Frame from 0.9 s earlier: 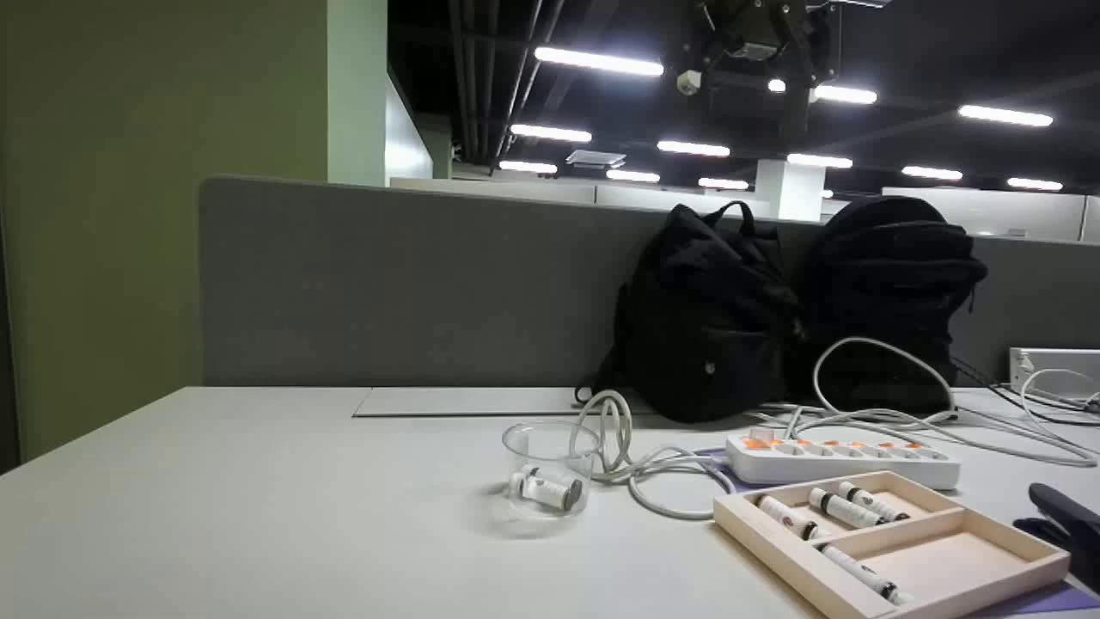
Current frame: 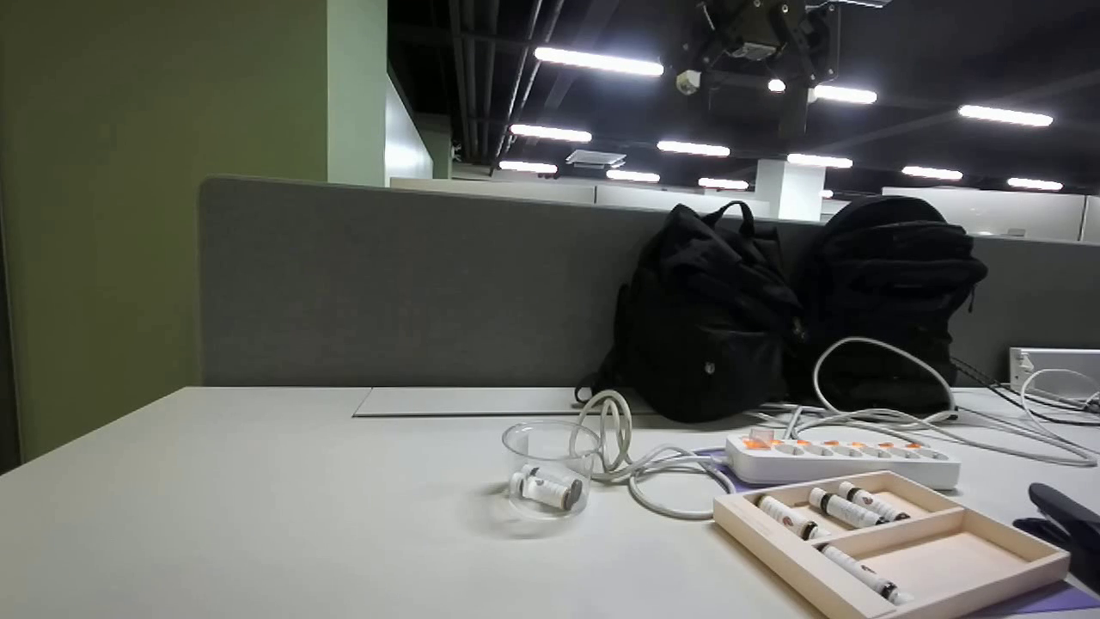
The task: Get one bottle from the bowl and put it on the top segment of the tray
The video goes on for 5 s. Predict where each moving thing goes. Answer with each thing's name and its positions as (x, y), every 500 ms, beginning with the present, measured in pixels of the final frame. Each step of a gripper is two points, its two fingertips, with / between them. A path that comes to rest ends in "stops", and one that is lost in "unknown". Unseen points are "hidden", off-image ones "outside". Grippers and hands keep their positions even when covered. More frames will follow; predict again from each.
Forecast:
gripper: (785, 135)/(700, 125) (747, 190)/(678, 182) (676, 301)/(626, 299) (664, 296)/(613, 292) (635, 374)/(605, 378) (581, 431)/(575, 432) (547, 455)/(546, 455) (543, 479)/(531, 481) (554, 481)/(525, 486) (548, 486)/(536, 488) (562, 486)/(551, 489)

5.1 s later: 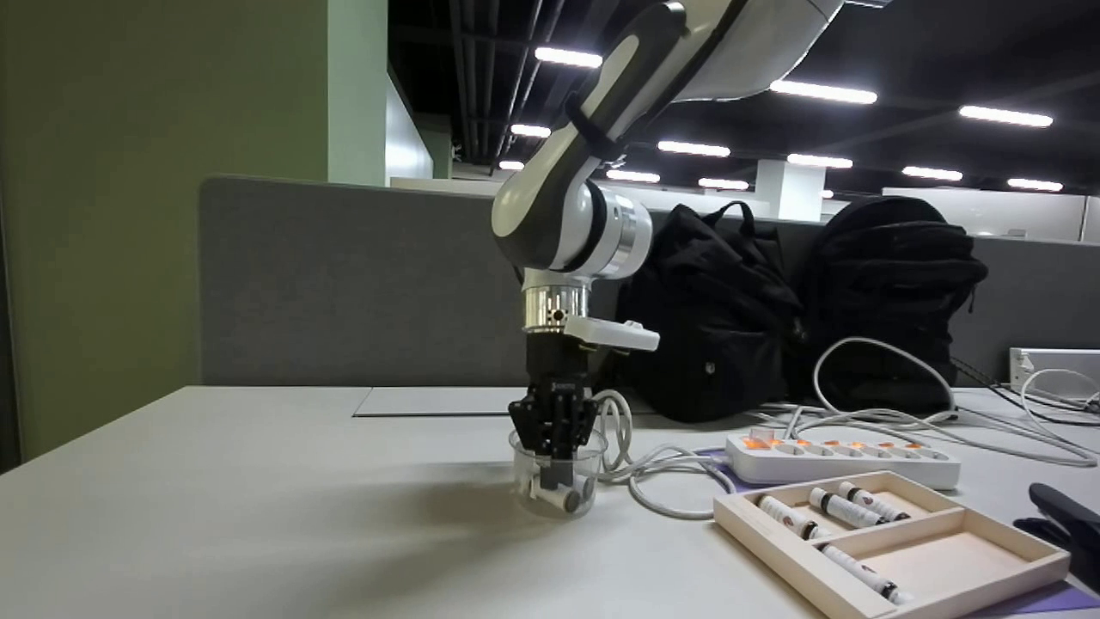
small white bottle with brown base: (553, 493) (528, 405) (549, 333) (649, 360) (773, 429) (806, 441) (824, 476) (835, 494) (837, 502) (833, 507) (829, 512)
small white bottle with black base: (564, 483) (540, 480) stops
clear plastic bowl: (557, 473) (534, 462) stops
gripper: (563, 485)/(551, 487) (540, 404)/(528, 403) (555, 324)/(542, 320) (659, 353)/(645, 351) (792, 422)/(779, 425) (813, 430)/(801, 433) (830, 461)/(818, 466) (847, 487)/(835, 492) (847, 489)/(835, 494) (839, 496)/(826, 501) (839, 487)/(813, 497)

